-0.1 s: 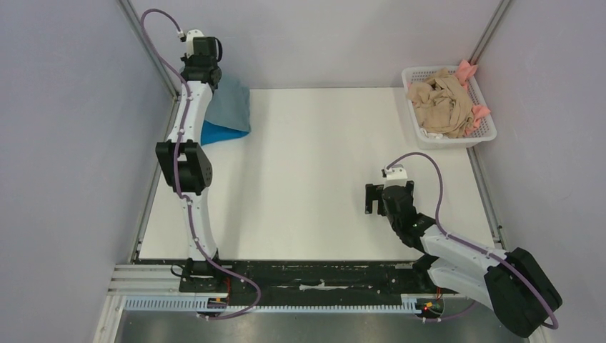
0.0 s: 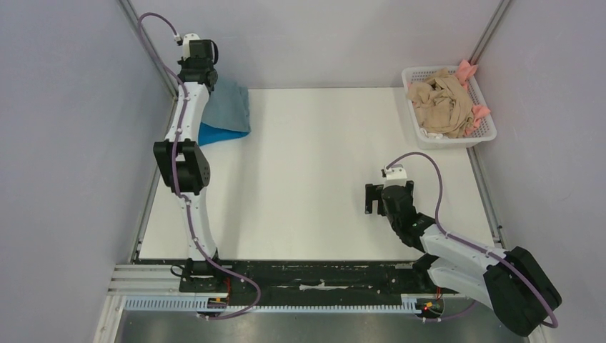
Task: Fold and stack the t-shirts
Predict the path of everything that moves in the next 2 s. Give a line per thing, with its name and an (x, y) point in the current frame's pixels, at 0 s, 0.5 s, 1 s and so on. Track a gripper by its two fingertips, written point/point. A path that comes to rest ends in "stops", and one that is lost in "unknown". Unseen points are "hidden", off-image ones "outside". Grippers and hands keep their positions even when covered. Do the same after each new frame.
grey-blue folded t-shirt: (222, 103) (218, 109) (214, 114) stops
robot's left gripper: (193, 83)/(193, 83) (190, 103)/(190, 103) (178, 112)/(196, 106) (177, 106)/(197, 97) (235, 151)/(256, 144)

